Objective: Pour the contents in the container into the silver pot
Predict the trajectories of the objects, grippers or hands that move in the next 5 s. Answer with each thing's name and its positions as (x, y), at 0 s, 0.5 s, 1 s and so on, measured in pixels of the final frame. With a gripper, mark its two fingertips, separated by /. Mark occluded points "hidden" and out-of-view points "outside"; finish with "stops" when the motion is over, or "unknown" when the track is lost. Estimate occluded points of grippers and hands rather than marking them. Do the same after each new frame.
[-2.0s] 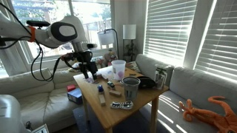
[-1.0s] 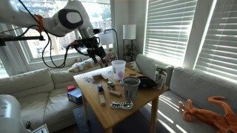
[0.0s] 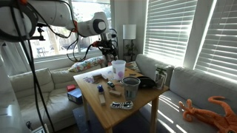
translucent white plastic container: (118, 70) (118, 70) (118, 70) (117, 71) (115, 73) (115, 74) (117, 71) (120, 69) (120, 66) (119, 67) (117, 68)
purple ball: (120, 74) (120, 74) (118, 75) (117, 76) (112, 79) (112, 79) (114, 76) (115, 73) (116, 71) (116, 71) hidden
green toy car: (111, 85) (111, 85) (111, 85) (111, 85) (109, 86) (106, 88) stops
wooden block: (117, 83) (117, 83) (117, 83) (116, 84) (115, 85) (112, 86) stops
gripper: (116, 60)/(108, 60) (114, 66)/(110, 65) (114, 66)/(113, 66) (113, 65)/(113, 65) (110, 67)/(110, 67) (110, 67)/(109, 67) (114, 67)/(114, 67) (116, 65)/(116, 64) (115, 63)/(115, 62) (115, 62)/(114, 62) (113, 62)/(112, 62)

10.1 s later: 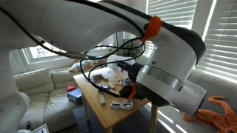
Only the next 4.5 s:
translucent white plastic container: (120, 66) (121, 66) (123, 63) (124, 60) (121, 53) (119, 58) (118, 64) (117, 68) (116, 69) (115, 71)
gripper: (117, 64)/(116, 64) (118, 65)/(118, 65) (118, 64)/(118, 63) (119, 56)/(118, 56) (116, 47)/(116, 47) (113, 53)/(113, 53) (111, 60)/(110, 60) (111, 65)/(111, 65) (114, 64)/(109, 64) (116, 52)/(104, 50)

